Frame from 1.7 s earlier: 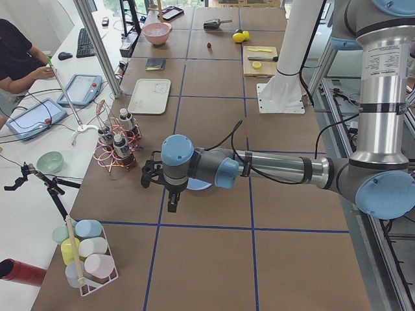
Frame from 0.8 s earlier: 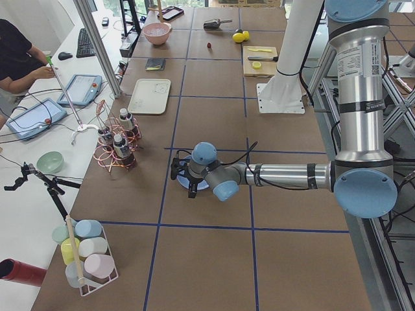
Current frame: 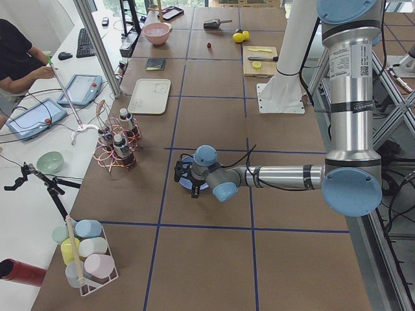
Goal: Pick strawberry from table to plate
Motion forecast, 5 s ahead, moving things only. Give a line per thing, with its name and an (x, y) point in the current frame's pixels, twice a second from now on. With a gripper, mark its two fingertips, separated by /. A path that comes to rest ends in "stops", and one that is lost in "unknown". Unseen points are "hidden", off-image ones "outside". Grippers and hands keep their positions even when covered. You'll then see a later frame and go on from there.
blue plate: (197, 174) (197, 174) (196, 170) (194, 165) (183, 133) (180, 102) (195, 91) (208, 95) stops
robot's left gripper: (193, 195)/(195, 181) (194, 195)/(196, 185) (195, 190)/(195, 188) (193, 182)/(193, 181) (176, 150)/(176, 149) (183, 112)/(183, 111) (205, 102)/(204, 102) (214, 105)/(213, 104) (211, 108)/(208, 101) (201, 107)/(195, 94) (196, 105)/(192, 91)
robot's right gripper: (199, 1)/outside (199, 1)/outside (199, 0)/outside (199, 0)/outside outside (194, 4)/outside (192, 7)/(193, 3) (192, 8)/(193, 4) (192, 10)/(194, 6) (197, 23)/(198, 19) (205, 38)/(206, 32)

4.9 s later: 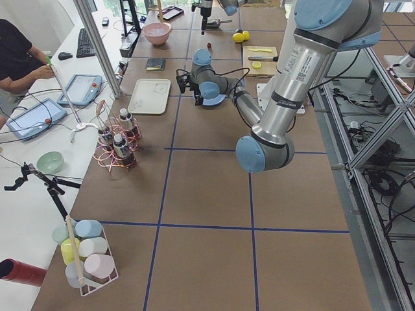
red strawberry: (209, 45) (209, 45) (209, 45) (209, 45) (209, 45) (208, 44) (204, 51) (201, 60) (204, 82) (205, 88) (205, 91)
robot's left gripper: (197, 105)/(192, 92) (196, 105)/(191, 91) (196, 106)/(191, 92) (196, 106)/(191, 93) (195, 106)/(191, 93) (194, 106)/(190, 92) (185, 112)/(183, 98) (179, 132)/(181, 118) (172, 149)/(177, 135) stops
robot's right gripper: (203, 35)/(204, 30) (207, 42)/(208, 36) (209, 48)/(210, 41) (209, 48)/(209, 43) (209, 48)/(209, 44) (208, 46)/(208, 44) (201, 47)/(202, 45) (201, 62)/(202, 60) (204, 84)/(204, 82) (204, 94)/(205, 91) (205, 95)/(206, 92)

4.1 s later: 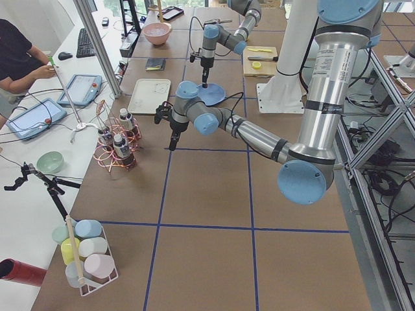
red strawberry: (204, 86) (205, 89) (205, 91) stops
robot's left gripper: (172, 150)/(177, 136) (171, 151)/(176, 137) (171, 151)/(176, 137) (171, 151)/(176, 137) (166, 161)/(172, 146) (160, 184)/(168, 166) (165, 202)/(174, 183) (171, 218)/(179, 197) (179, 228)/(183, 205) stops
robot's right gripper: (204, 87)/(204, 85) (205, 94)/(205, 92) (205, 95)/(206, 92) (200, 90)/(203, 84) (185, 62)/(187, 55) (188, 29)/(187, 22) (203, 10)/(201, 4) (208, 7)/(206, 2) (206, 5)/(205, 1) stops

